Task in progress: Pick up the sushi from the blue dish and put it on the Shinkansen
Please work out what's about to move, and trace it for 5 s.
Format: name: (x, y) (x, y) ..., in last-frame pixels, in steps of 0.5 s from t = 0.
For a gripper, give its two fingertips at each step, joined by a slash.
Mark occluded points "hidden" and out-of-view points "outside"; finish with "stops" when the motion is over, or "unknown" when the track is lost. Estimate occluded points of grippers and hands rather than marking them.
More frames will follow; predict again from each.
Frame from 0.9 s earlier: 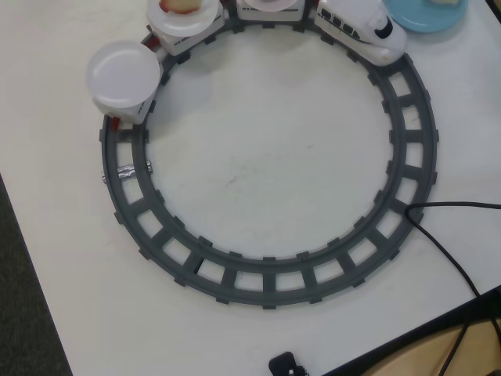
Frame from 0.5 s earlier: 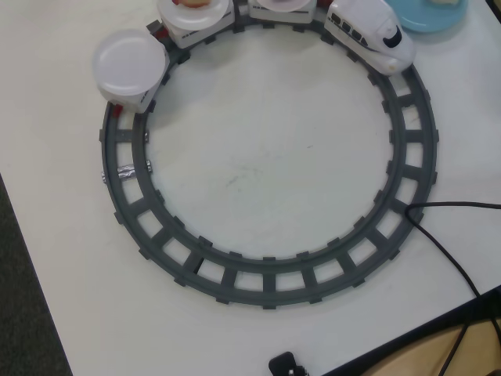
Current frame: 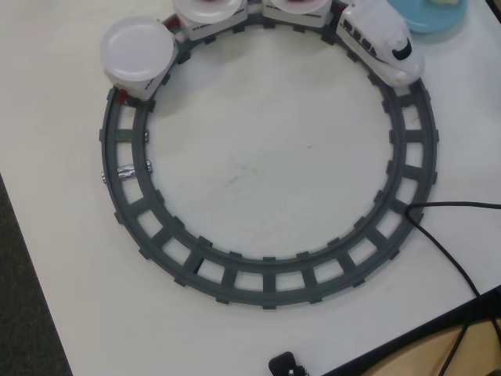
white toy Shinkansen locomotive: (380, 41) (389, 51) (398, 62) (405, 75) (411, 89) (415, 105) (419, 120) (420, 135) (419, 149) (419, 164) (414, 179)
white train car with plate: (297, 4) (311, 5) (326, 9) (340, 14) (354, 19) (366, 26) (377, 34) (388, 43) (397, 54) (407, 65) (414, 79)
white train car with plate: (210, 7) (225, 4) (238, 2) (253, 1) (268, 1) (282, 2) (296, 3) (311, 5) (325, 8) (339, 12) (353, 18)
white train car with plate: (139, 57) (148, 45) (159, 35) (171, 26) (182, 18) (196, 12) (209, 7) (223, 4) (238, 3) (253, 1) (267, 1)
red tuna sushi: (298, 0) (315, 0) (328, 2) (341, 5) (353, 12) (364, 20) (375, 29) (384, 40) (392, 51) (400, 63) (406, 76)
pink and red sushi: (207, 0) hidden hidden hidden hidden hidden hidden hidden hidden (346, 1) (358, 6)

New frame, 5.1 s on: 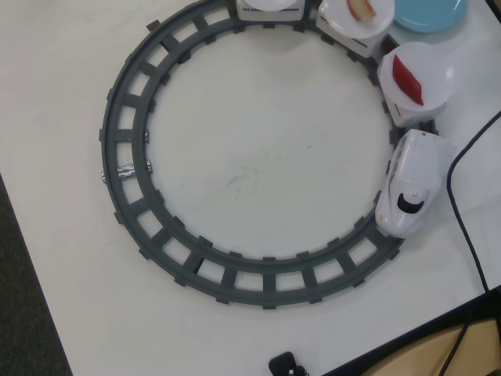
pale cream sushi: hidden hidden hidden (495, 89) (483, 60) (430, 43) (398, 34) (388, 35) (379, 37) (385, 38) (396, 43)
white toy Shinkansen locomotive: (413, 183) (408, 197) (400, 211) (390, 223) (378, 235) (366, 246) (352, 256) (338, 263) (323, 270) (311, 273) (297, 276)
white train car with plate: (416, 82) (421, 98) (425, 112) (427, 127) (427, 144) (424, 159) (420, 173) (415, 188) (409, 202) (402, 212) (394, 223)
white train car with plate: (356, 20) (369, 28) (380, 35) (392, 45) (401, 56) (408, 70) (414, 83) (419, 96) (424, 110) (426, 121) (427, 134)
white train car with plate: (271, 1) (286, 2) (300, 3) (314, 6) (329, 9) (343, 14) (355, 20) (366, 27) (377, 34) (386, 41) (395, 50)
red tuna sushi: (408, 79) (412, 94) (414, 108) (415, 123) (414, 137) (412, 152) (408, 166) (403, 179) (397, 193) (392, 203) (384, 212)
pink and red sushi: (361, 7) (373, 14) (384, 22) (395, 33) (404, 46) (412, 59) (418, 72) (422, 87) (427, 101) (429, 112) (430, 126)
white robot gripper: outside outside outside outside (492, 56)/(479, 42) (439, 45)/(426, 31) (406, 39)/(392, 24) (397, 41)/(382, 25) (388, 43)/(372, 26) (396, 46)/(376, 23) (435, 41)/(415, 17)

